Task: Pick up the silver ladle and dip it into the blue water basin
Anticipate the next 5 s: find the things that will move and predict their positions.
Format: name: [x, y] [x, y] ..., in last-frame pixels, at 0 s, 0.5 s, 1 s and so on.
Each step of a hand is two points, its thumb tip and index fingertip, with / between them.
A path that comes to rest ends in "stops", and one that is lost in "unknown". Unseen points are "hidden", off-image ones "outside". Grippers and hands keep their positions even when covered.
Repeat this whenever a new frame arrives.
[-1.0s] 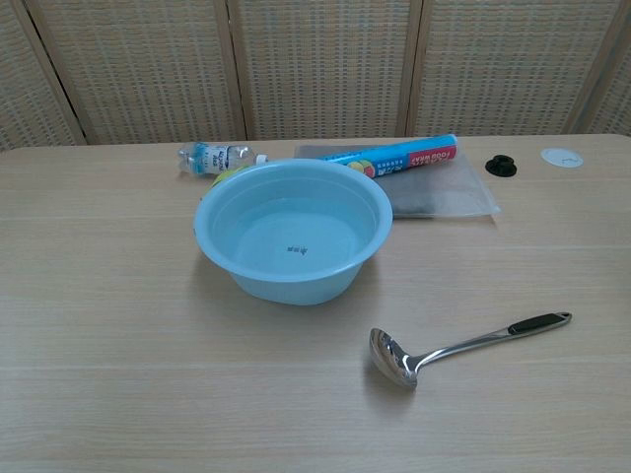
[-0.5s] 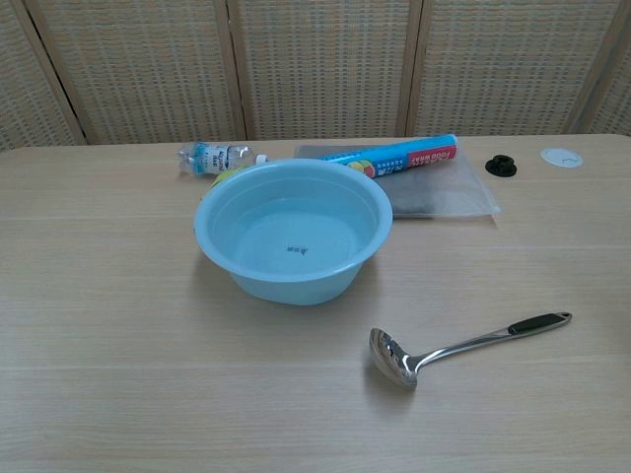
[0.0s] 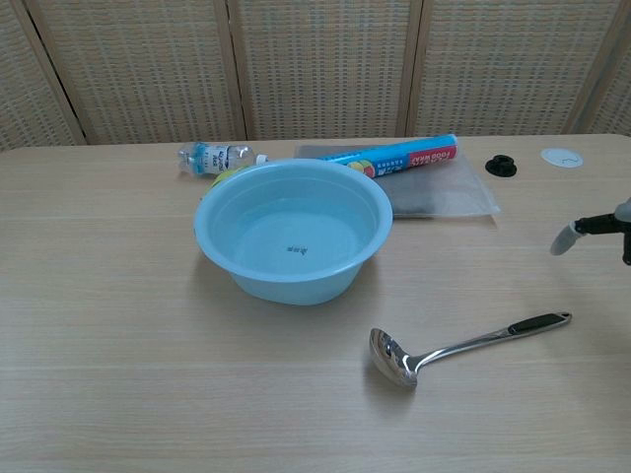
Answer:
silver ladle with black grip: [457, 349] [457, 349] [457, 349] [457, 349] [457, 349] [460, 354] [475, 362] [519, 315] [572, 272] [601, 195] [535, 146]
robot hand: [629, 292]/[554, 252] [583, 327]/[533, 292] [553, 335]/[512, 306] [533, 336]/[507, 314] [529, 339]/[510, 322] [527, 339]/[515, 327] [544, 328]/[530, 319] [607, 296]/[593, 283] outside outside outside

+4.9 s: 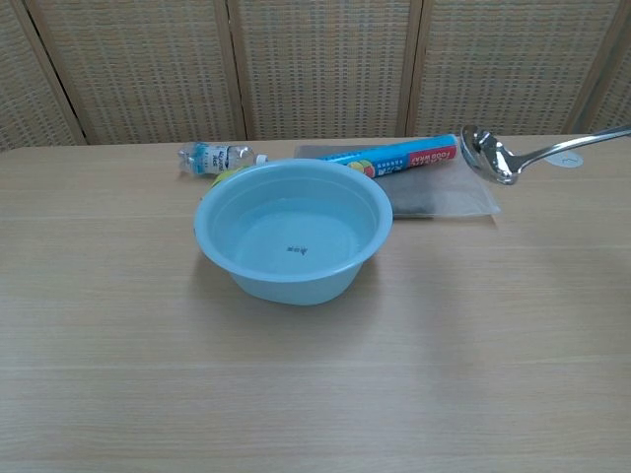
silver ladle with black grip: [558, 149] [441, 137] [413, 163] [395, 186] [385, 193] [375, 198] [362, 211] [342, 235] [336, 223] [340, 187] [356, 180]
robot hand: outside [522, 116]/[511, 105] [477, 140]/[471, 130] [451, 157]/[445, 146] [438, 158]/[429, 147] [417, 161]/[408, 151] [404, 177]/[396, 168] [389, 209]/[379, 197] [386, 193]/[379, 181] [393, 158]/[386, 146] [410, 146]/[401, 136]

